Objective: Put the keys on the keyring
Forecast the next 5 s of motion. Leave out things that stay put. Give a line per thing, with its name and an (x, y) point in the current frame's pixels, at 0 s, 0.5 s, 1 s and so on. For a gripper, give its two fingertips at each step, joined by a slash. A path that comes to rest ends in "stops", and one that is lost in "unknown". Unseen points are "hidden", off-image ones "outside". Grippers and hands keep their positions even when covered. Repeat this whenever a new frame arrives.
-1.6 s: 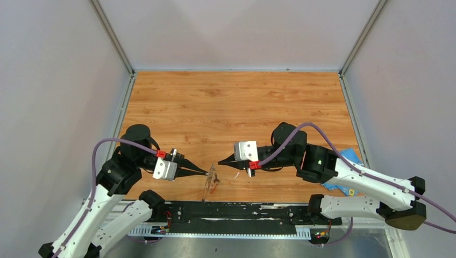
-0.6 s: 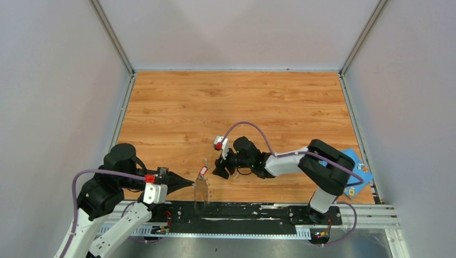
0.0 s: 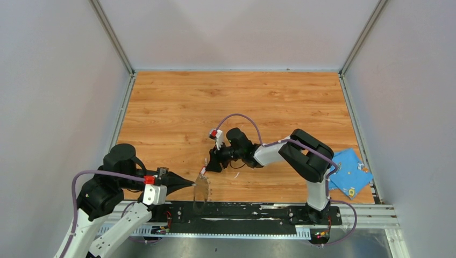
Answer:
key with red tag: (204, 168) (203, 168) (202, 169) (201, 169) (204, 168) (221, 165) (217, 169) (215, 173) (214, 177) stops
robot's left gripper: (194, 184)/(194, 184) (194, 184)/(194, 184) (195, 183)/(195, 183) (195, 183)/(195, 183) (194, 182)/(194, 182) (198, 183)/(198, 183) (204, 180)/(204, 180) stops
robot's right gripper: (206, 170)/(209, 164) (206, 168)/(208, 165) (204, 168)/(206, 165) (205, 168)/(205, 168) (205, 166)/(205, 166) (220, 159)/(220, 159) (224, 164)/(224, 164) (215, 173)/(215, 173) (214, 176)/(214, 176) (211, 178)/(211, 178) (210, 178)/(210, 178)

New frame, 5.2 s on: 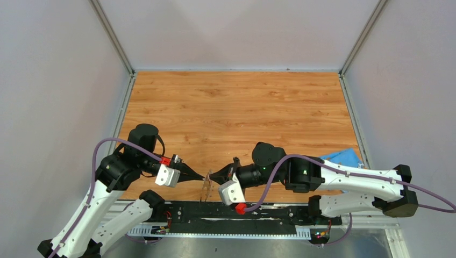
key with red tag: (211, 177) (209, 177) (208, 177) (207, 177) (211, 179) (214, 182) (215, 183) (214, 184) stops

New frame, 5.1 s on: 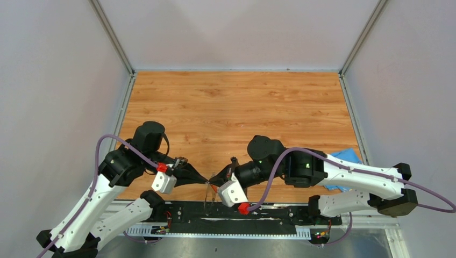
large metal keyring plate: (209, 194) (210, 195) (210, 193) (208, 189) (209, 184) (211, 178) (215, 171) stops
key with red tag: (213, 187) (212, 186) (210, 184) (208, 181) (205, 177) (206, 169) (209, 158) (212, 153) (213, 153) (213, 153) (203, 168)
robot's left gripper: (208, 182)/(208, 182) (208, 182)/(208, 182) (208, 181)/(208, 181) (207, 176)/(207, 176) (206, 174)/(206, 174) (211, 162)/(211, 162) (213, 155)/(213, 155) (213, 154)/(213, 154) (211, 153)/(211, 153) stops
robot's right gripper: (209, 182)/(209, 182) (207, 181)/(207, 181) (204, 178)/(204, 178) (203, 171)/(203, 171) (201, 170)/(200, 168) (204, 159)/(204, 157) (204, 153)/(204, 149) (204, 153)/(202, 146) (203, 153)/(201, 145) (206, 158)/(203, 150) (204, 155)/(200, 146)

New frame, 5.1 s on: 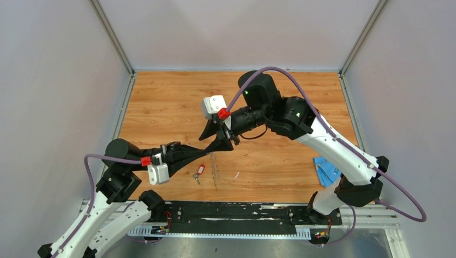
large metal keyring plate: (214, 170) (203, 164) (194, 170) (192, 171) (192, 171) (192, 171) (192, 173) (194, 178) (203, 176) (208, 176) (209, 175)
key with red tag: (199, 172) (199, 172) (199, 172) (198, 172) (197, 172) (197, 172) (201, 166) (215, 148) (220, 143) (215, 157) (213, 161)
robot's left gripper: (209, 151)/(209, 151) (198, 151)/(198, 151) (187, 159)/(187, 159) (185, 160)/(185, 160) (184, 160)/(184, 160) (185, 160)/(185, 160) (185, 160)/(185, 160) (187, 165)/(187, 165) (199, 165)/(199, 165) (203, 163)/(203, 163) (204, 163)/(204, 163)
robot's right gripper: (203, 151)/(199, 140) (234, 138)/(238, 127) (203, 166)/(204, 159) (192, 173)/(191, 167) (197, 177)/(197, 174) (196, 173)/(196, 173) (199, 174)/(199, 174) (213, 151)/(213, 151) (217, 144)/(217, 144) (214, 155)/(214, 155) (215, 162)/(215, 162)

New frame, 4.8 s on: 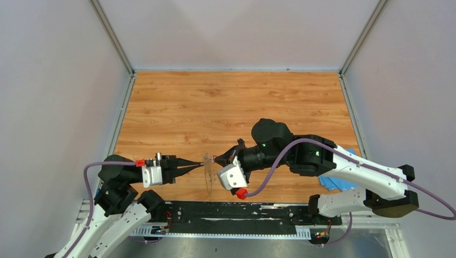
large metal keyring plate: (209, 174) (210, 178) (210, 180) (210, 184) (211, 185) (211, 185) (211, 186) (210, 187) (205, 183) (200, 179) (197, 175)
key with red tag: (213, 158) (212, 167) (212, 170) (212, 173) (211, 173) (210, 173) (210, 175) (215, 199) (217, 211) stops
robot's left gripper: (204, 163)/(204, 163) (206, 165)/(206, 165) (207, 167)/(207, 167) (208, 173)/(208, 173) (208, 174)/(208, 174) (208, 174)/(208, 174) (208, 175)/(208, 175) (208, 175)/(208, 175) (202, 170)/(202, 170) (195, 168)/(195, 168) (193, 164)/(193, 164)
robot's right gripper: (214, 161)/(214, 161) (213, 165)/(213, 165) (213, 168)/(213, 168) (212, 172)/(212, 172) (210, 172)/(210, 172) (206, 171)/(206, 171) (207, 170)/(207, 170) (203, 167)/(203, 167) (235, 171)/(236, 163) (222, 202)/(220, 194) (218, 219)/(214, 212)

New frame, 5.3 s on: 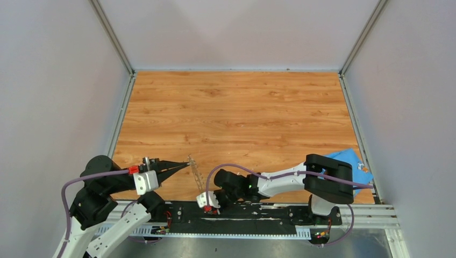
key with red tag: (215, 210) (216, 199) (214, 198) (211, 178) (214, 166) stops
robot's right gripper: (213, 208)/(213, 208) (228, 174)/(228, 174) (217, 204)/(215, 195) (214, 177)/(214, 177) (221, 169)/(223, 163) (223, 156)/(234, 142) (226, 157)/(235, 149) (219, 151)/(231, 141) (215, 168)/(218, 163) (213, 169)/(214, 166) (214, 164)/(215, 161)

